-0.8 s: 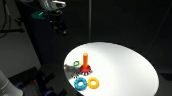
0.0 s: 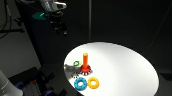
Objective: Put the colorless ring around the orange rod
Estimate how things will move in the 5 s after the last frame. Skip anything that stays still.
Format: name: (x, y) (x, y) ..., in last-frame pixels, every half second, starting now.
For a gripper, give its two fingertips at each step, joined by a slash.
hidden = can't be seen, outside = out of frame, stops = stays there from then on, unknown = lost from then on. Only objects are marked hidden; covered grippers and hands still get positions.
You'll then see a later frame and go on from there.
gripper: (65, 38)/(59, 35) (67, 41)/(61, 38) (69, 47)/(63, 44) (71, 52)/(65, 49) (71, 55)/(66, 52) (71, 56)/(65, 52) (70, 61)/(65, 57) (71, 65)/(66, 61) (72, 67)/(68, 63) (73, 68)/(69, 64) (74, 69)/(69, 65)

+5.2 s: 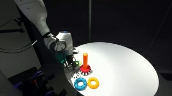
colorless ring: (71, 68) (71, 68) (71, 65) (72, 63) (75, 56) (78, 52) (81, 49) (82, 51) (83, 53) (84, 55) (85, 66)
gripper: (74, 70)/(69, 65) (74, 70)/(69, 65) (74, 69)/(70, 64) (76, 64)/(72, 59) (79, 58)/(74, 53) (82, 52)/(77, 48) (85, 50)/(80, 46) (87, 52)/(82, 48) (88, 55)/(83, 50) (88, 58)/(83, 53) (87, 58)/(82, 53)

